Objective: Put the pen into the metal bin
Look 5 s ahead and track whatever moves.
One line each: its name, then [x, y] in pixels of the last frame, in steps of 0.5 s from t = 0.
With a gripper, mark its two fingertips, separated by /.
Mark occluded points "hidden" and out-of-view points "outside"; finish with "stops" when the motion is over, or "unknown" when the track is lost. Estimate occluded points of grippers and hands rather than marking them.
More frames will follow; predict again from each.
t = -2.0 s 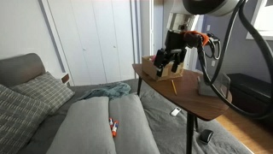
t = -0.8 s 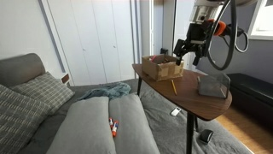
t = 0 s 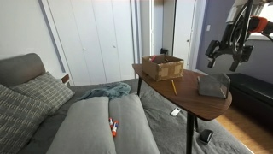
gripper: [231, 71]/[211, 68] [234, 76]/[213, 71] [222, 73]/[207, 66] [224, 72]/[207, 64] [226, 81]/[208, 74] [218, 80]/[210, 77] [209, 77]/[208, 77] [207, 77]/[203, 77] [208, 65]/[194, 67] [196, 62]/[178, 64] [187, 76]/[170, 76]

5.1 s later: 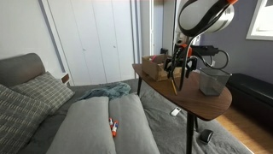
yellow pencil: [174, 87] [174, 87] [174, 87] [174, 87] [174, 87] [174, 87] [176, 88] [178, 84] [182, 73] [201, 67] [219, 61]
gripper: [186, 77]/[169, 78] [184, 87]/[170, 87] [177, 88]/[171, 88] [177, 83]/[177, 83] [182, 78]/[175, 78] [185, 84]/[171, 83] [180, 88]/[174, 88] [177, 88]/[176, 88] [182, 73]/[181, 73] [212, 57]/[211, 57] [240, 49]/[239, 50]

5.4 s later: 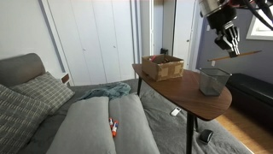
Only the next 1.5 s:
yellow pencil: [234, 56] [228, 61] [222, 67] [216, 73]
gripper: [235, 56]/[235, 56] [234, 59]/[233, 60] [234, 60]/[233, 61] [231, 53]/[228, 58]

